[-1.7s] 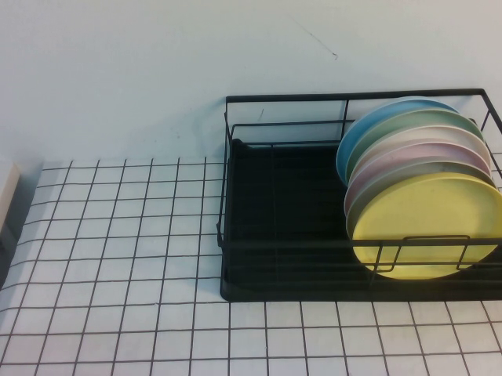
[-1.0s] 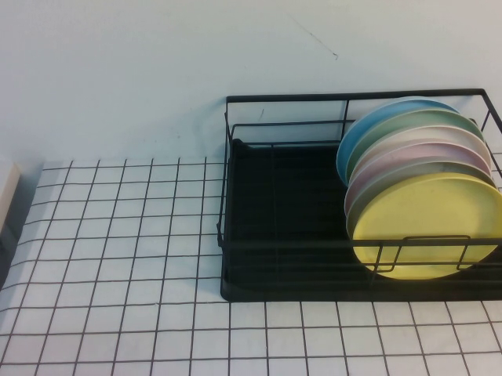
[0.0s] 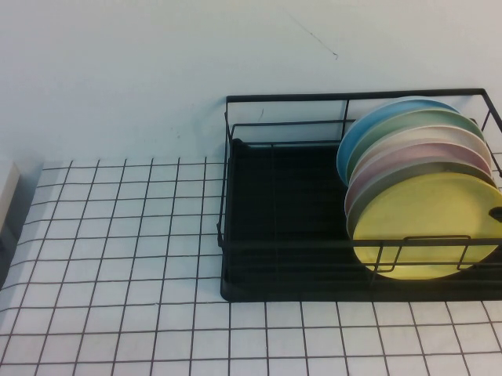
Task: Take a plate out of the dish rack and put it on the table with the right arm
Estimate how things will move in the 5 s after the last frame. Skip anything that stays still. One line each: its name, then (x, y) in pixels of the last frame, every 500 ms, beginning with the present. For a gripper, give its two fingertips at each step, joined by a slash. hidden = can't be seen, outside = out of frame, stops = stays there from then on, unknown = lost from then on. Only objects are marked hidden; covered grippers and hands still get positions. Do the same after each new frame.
yellow plate: (428, 226) (428, 226) (417, 209) (422, 260) (426, 312) (422, 344) (415, 355) stops
right gripper: (489, 212)/(499, 206) (475, 208)/(482, 206) (466, 179)/(471, 181) (477, 237)/(482, 241) (489, 296)/(492, 302) (479, 334)/(483, 343) (481, 318)/(487, 325) outside outside outside outside

